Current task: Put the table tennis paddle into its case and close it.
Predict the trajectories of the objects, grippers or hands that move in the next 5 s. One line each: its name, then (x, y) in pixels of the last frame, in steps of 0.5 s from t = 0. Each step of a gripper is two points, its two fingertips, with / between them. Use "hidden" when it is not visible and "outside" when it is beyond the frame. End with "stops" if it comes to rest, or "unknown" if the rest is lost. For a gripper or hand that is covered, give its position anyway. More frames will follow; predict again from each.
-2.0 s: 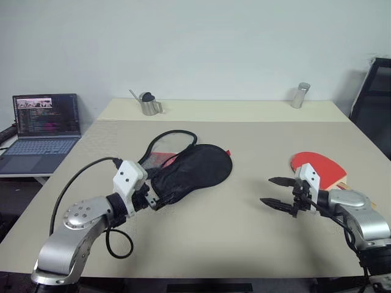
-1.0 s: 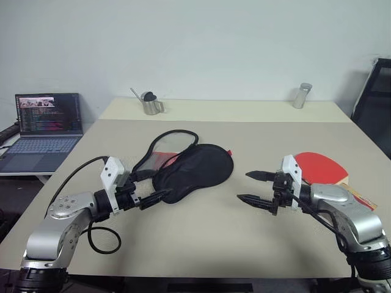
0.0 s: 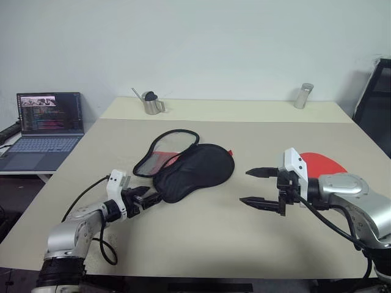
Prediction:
black and red paddle case: (184, 166) (189, 166) (199, 165) (226, 177) (221, 180) (216, 180) (217, 179) (219, 179) (222, 179) (225, 179) (232, 178)
white plush zipper charm: hidden hidden hidden (201, 164) (196, 166) (193, 166) (194, 166) stops
left gripper: (150, 187)/(164, 195) (163, 182)/(168, 187) (177, 183)/(179, 186) (208, 196)/(210, 199) (209, 204)/(210, 209) (177, 193)/(186, 210) (170, 165)/(178, 181) (170, 161)/(178, 177) (173, 164)/(180, 181) (175, 167)/(183, 184) (178, 167)/(185, 185)
right gripper: (245, 173)/(239, 199) (245, 172)/(238, 198) (244, 169)/(236, 195) (247, 169)/(239, 195) (250, 169)/(242, 195) (253, 184)/(241, 201) (250, 202)/(234, 213) (250, 204)/(237, 211) (253, 200)/(245, 204) (257, 195)/(254, 197) (267, 190)/(265, 192)

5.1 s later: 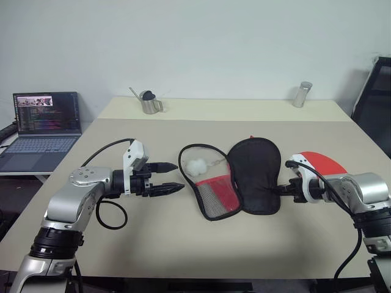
red table tennis paddle: (326, 176) (326, 176) (326, 176) (326, 176) (326, 176) (323, 178) (312, 184) (307, 186) (305, 184) (312, 175) (280, 156)
left gripper: (178, 167)/(185, 186) (179, 164)/(186, 183) (188, 157)/(194, 177) (195, 159)/(200, 179) (197, 159)/(201, 179) (196, 159)/(201, 180) (195, 159)/(200, 180) (196, 160)/(200, 181) (196, 162)/(201, 184) stops
right gripper: (269, 189)/(268, 190) (270, 188)/(268, 190) (312, 163)/(294, 172) (356, 186)/(334, 191) (357, 193)/(339, 196) (345, 198)/(336, 200) (325, 206)/(317, 207) (318, 206)/(302, 207) (318, 201)/(307, 202) (320, 191)/(311, 191) (288, 173)/(278, 174)

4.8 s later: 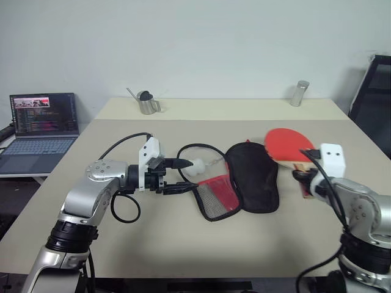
black and red paddle case: (232, 179) (232, 179) (227, 178) (227, 178) (227, 178) (227, 178) (228, 178) (246, 171) (252, 170) (254, 172) (255, 174)
red table tennis paddle: (293, 155) (259, 157) (249, 164) (248, 166) (248, 167) (248, 167) (250, 167) (251, 167) stops
left gripper: (194, 164)/(199, 185) (193, 164)/(199, 185) (194, 164)/(199, 185) (194, 163)/(199, 184) (189, 162)/(195, 183) (171, 174)/(179, 192) (182, 173)/(191, 191) (229, 150)/(235, 170) (250, 153)/(255, 173) (256, 162)/(261, 182) (255, 165)/(261, 184)
right gripper: (302, 173)/(292, 173) (268, 175)/(258, 176) (257, 181)/(248, 182) (257, 187)/(244, 189) (264, 166)/(241, 168) (265, 154)/(249, 170) (268, 148)/(253, 166) (283, 160)/(268, 178) (292, 163)/(276, 179) (296, 163)/(279, 178) (296, 166)/(278, 178)

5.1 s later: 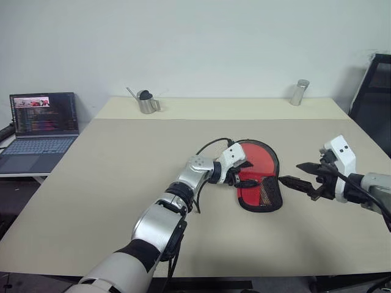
black and red paddle case: (255, 175) (255, 175) (254, 174) (250, 173) (247, 173) (223, 178) (218, 193) (218, 209) (219, 220) stops
red table tennis paddle: (254, 168) (253, 168) (253, 168) (249, 167) (246, 167) (221, 172) (217, 187) (216, 201) (218, 211) stops
white plush zipper charm: hidden (197, 167) (197, 167) (194, 167) (192, 167) (181, 168) (178, 170) stops
left gripper: (254, 165)/(260, 184) (218, 139)/(225, 158) (200, 138)/(209, 157) (195, 143)/(204, 162) (184, 157)/(190, 176) (175, 179)/(180, 200) (172, 187)/(175, 209) (174, 198)/(174, 221) (177, 204)/(175, 230) (177, 202)/(175, 226) (178, 198)/(178, 222)
right gripper: (296, 166)/(277, 178) (289, 169)/(271, 175) (280, 173)/(266, 177) (269, 176)/(261, 178) (260, 178)/(257, 179) (236, 181)/(233, 182) (231, 197)/(228, 199) (230, 213)/(227, 215) (231, 225)/(228, 226) (232, 225)/(229, 227) (257, 201)/(238, 214)

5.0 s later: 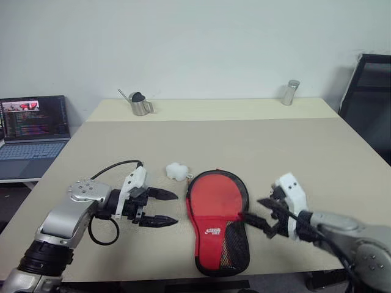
white plush zipper charm: (178, 172) (178, 172) (179, 172) (179, 171) (182, 171) (183, 168) (184, 167) (193, 162) (200, 157) (208, 152) (222, 157)
left gripper: (178, 198)/(178, 222) (164, 163)/(173, 179) (161, 157)/(174, 173) (173, 167)/(185, 183) (175, 168)/(185, 181) (178, 172)/(180, 175) (178, 170)/(181, 173) (186, 162)/(189, 166) (195, 156)/(197, 159) (204, 150)/(205, 153) (219, 152)/(218, 157)
right gripper: (257, 201)/(238, 214) (225, 178)/(210, 198) (220, 190)/(205, 211) (216, 189)/(201, 210) stops

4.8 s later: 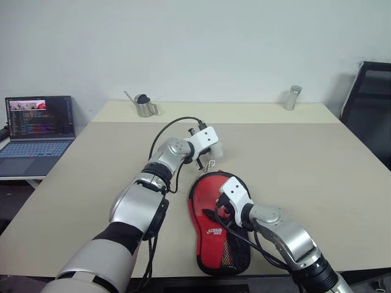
white plush zipper charm: (214, 150) (235, 167) (255, 185) (259, 197) hidden hidden hidden (260, 198) (262, 197) (263, 196) hidden
left gripper: (211, 147)/(212, 150) (232, 160)/(227, 167) (253, 173)/(242, 183) (260, 181)/(243, 192) (231, 162)/(228, 178) (202, 144)/(212, 163) (215, 168)/(221, 189) (219, 186)/(222, 209) (220, 187)/(223, 209) (223, 188)/(225, 211) (227, 191)/(228, 213)
right gripper: (218, 190)/(202, 210) (218, 190)/(202, 210) (218, 191)/(203, 210) (220, 190)/(204, 210) (226, 186)/(209, 205) (232, 182)/(215, 201) (255, 182)/(241, 202) (266, 190)/(255, 211) (262, 193)/(255, 204) (260, 195)/(256, 199) (271, 208)/(268, 211)

